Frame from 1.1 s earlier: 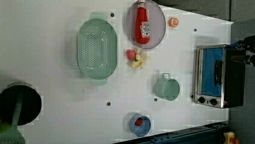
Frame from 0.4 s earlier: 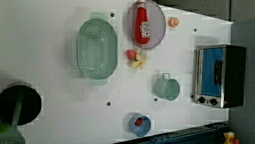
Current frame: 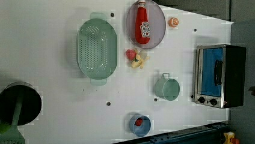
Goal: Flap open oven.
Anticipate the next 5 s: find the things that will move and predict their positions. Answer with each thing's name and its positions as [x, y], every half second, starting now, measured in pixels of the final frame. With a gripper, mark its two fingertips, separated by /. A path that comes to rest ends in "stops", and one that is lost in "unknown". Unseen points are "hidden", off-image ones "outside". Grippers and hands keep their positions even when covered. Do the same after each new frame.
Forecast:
blue oven door with black handle: [210, 72] [210, 72] [210, 72] [210, 72] [210, 72] [210, 72] [210, 72] [208, 72] [206, 72] [199, 71] [192, 71]
robot gripper: [251, 93]/[249, 89] [242, 87]/[240, 85] [237, 82]/[236, 80] [231, 78]/[230, 76] [226, 76]/[226, 74] [222, 76]/[221, 73] [217, 75]/[217, 73] [212, 74]/[212, 72] [207, 74]/[206, 71] [194, 74]/[194, 71] [184, 73]/[184, 70]

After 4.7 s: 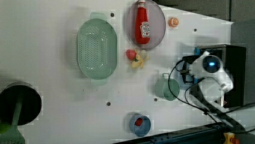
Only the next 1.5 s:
robot gripper: [186, 74]/[186, 71] [182, 73]/[182, 70] [183, 72]/[183, 69] [187, 64]/[187, 58]

